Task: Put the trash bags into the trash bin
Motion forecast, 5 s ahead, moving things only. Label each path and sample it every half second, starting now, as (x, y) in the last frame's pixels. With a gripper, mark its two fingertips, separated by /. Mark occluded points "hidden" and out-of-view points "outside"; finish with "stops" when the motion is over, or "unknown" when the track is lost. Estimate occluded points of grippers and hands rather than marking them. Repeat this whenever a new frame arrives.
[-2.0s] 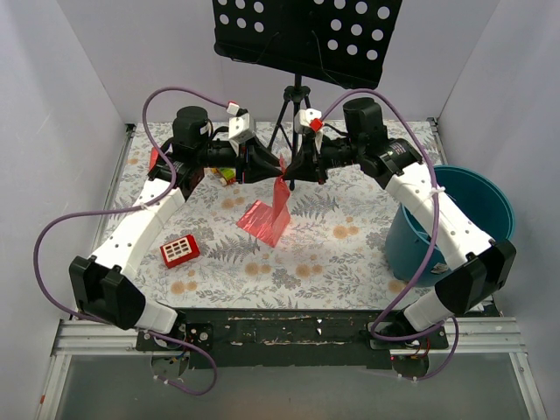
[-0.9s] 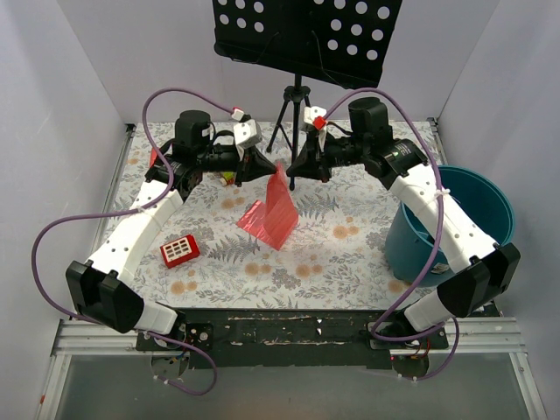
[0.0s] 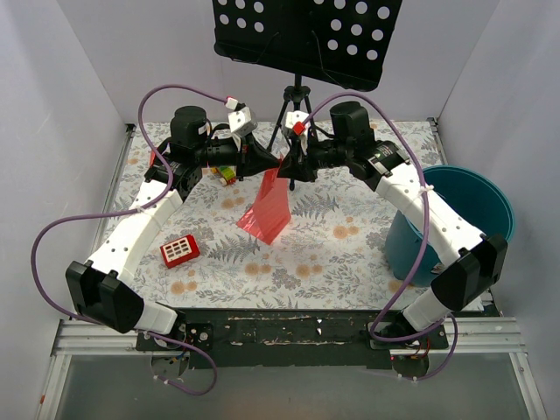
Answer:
robot's right gripper: (275, 173)/(275, 171) (282, 171)/(283, 164) (275, 170)/(277, 164) (287, 170)/(287, 170) (291, 173)/(291, 173) (284, 172)/(284, 172) stops

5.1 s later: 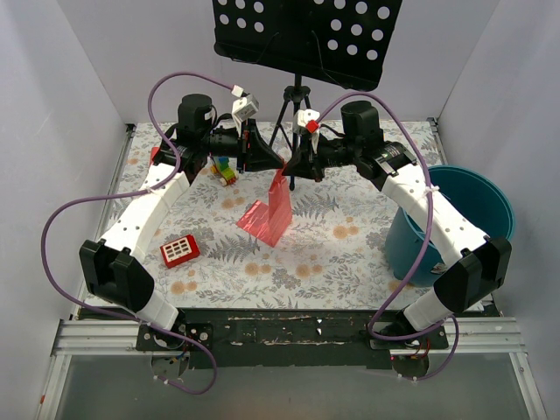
robot's left gripper: (284, 164)/(284, 165) (271, 161)/(271, 162) (277, 159)/(277, 168) (281, 161)/(281, 169) (284, 163)/(284, 165) (281, 162)/(281, 163) (281, 161)/(280, 169) (286, 160)/(284, 168) (286, 163)/(286, 164) stops

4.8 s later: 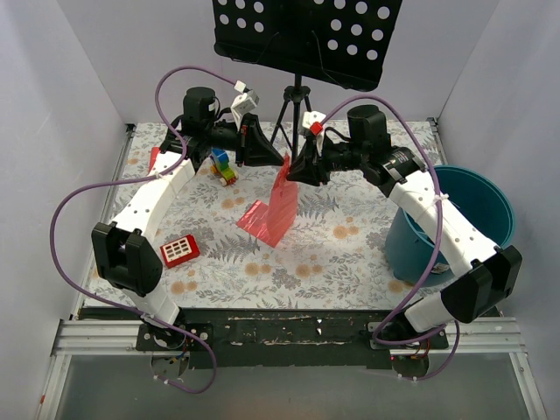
robot's right gripper: (286, 176)/(287, 169) (285, 169)/(288, 162) (281, 165)/(283, 162) (288, 157)/(288, 157) (299, 160)/(300, 159) (293, 149)/(301, 140) (282, 155)/(289, 148) (282, 160)/(287, 154) (285, 159)/(285, 159) (295, 159)/(299, 155) (283, 170)/(289, 162)

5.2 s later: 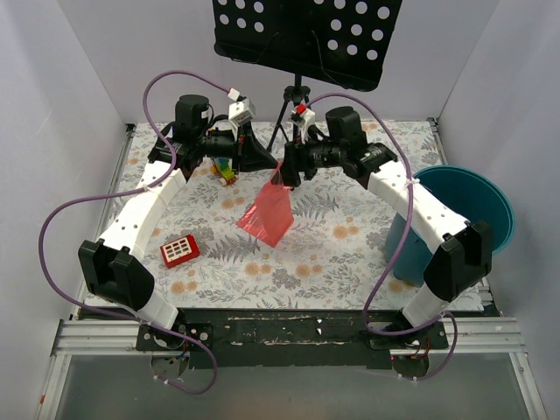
robot's left gripper: (278, 164)/(278, 165) (275, 159)/(275, 160) (272, 164)/(282, 178) (262, 173)/(280, 183) (256, 173)/(274, 186) (256, 174)/(274, 187) (268, 182)/(281, 195) (259, 170)/(275, 186) (265, 191)/(280, 201) (279, 188)/(287, 197) (284, 195)/(285, 196)
robot's right gripper: (271, 180)/(282, 170) (314, 175)/(323, 172) (311, 174)/(312, 173) (309, 190)/(320, 185) (301, 193)/(313, 191) (306, 196)/(306, 196) (299, 191)/(299, 191) (292, 195)/(292, 195) (290, 191)/(290, 191) stops

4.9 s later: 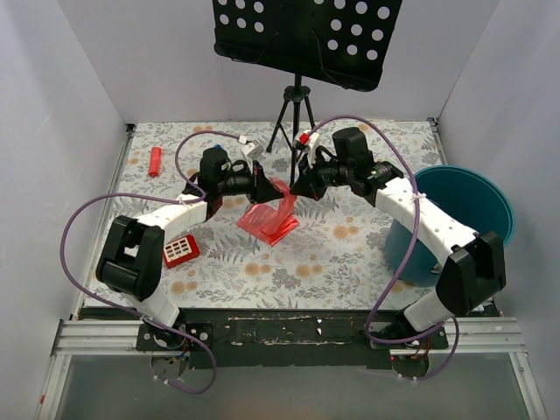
unrolled red plastic trash bag: (270, 217) (270, 217) (270, 218) (271, 216) (273, 214) (274, 214) (272, 215) (272, 211) (275, 211) (270, 211) (268, 205)
robot's left gripper: (284, 194)/(285, 195) (280, 201)/(280, 202) (278, 201)/(279, 202) (278, 199)/(279, 200) (274, 199)/(274, 200) (272, 197)/(272, 198) (271, 187)/(271, 188) (265, 187)/(266, 188) (267, 155)/(282, 178) (278, 165)/(291, 181) (278, 188)/(278, 189)
robot's right gripper: (290, 191)/(290, 191) (287, 185)/(300, 171) (273, 191)/(283, 174) (277, 192)/(287, 176) (292, 186)/(292, 186) (291, 189)/(299, 180) (281, 208)/(289, 198) (296, 190)/(297, 189) (298, 193)/(298, 193) (290, 183)/(290, 183) (289, 169)/(289, 169)

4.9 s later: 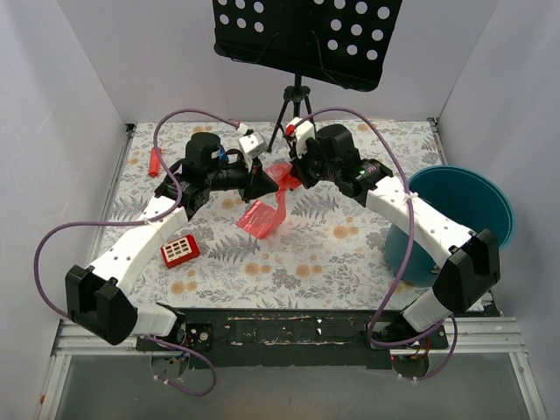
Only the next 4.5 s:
unrolled red plastic trash bag: (269, 205) (266, 204) (264, 202) (263, 201) (263, 198) (261, 179) (271, 170) stops
robot's left gripper: (278, 187)/(279, 188) (267, 174)/(277, 189) (263, 149)/(278, 171) (261, 147)/(277, 167) (267, 158)/(268, 160) (257, 150)/(258, 151) (248, 157)/(249, 158) (253, 156)/(254, 157) (251, 155)/(252, 156) (250, 152)/(251, 153)
robot's right gripper: (291, 172)/(291, 172) (286, 168)/(286, 168) (283, 165)/(283, 165) (277, 168)/(277, 168) (280, 170)/(283, 166) (272, 170)/(283, 162) (294, 175)/(297, 172) (262, 183)/(273, 166) (276, 155)/(289, 137) (269, 157)/(283, 143)

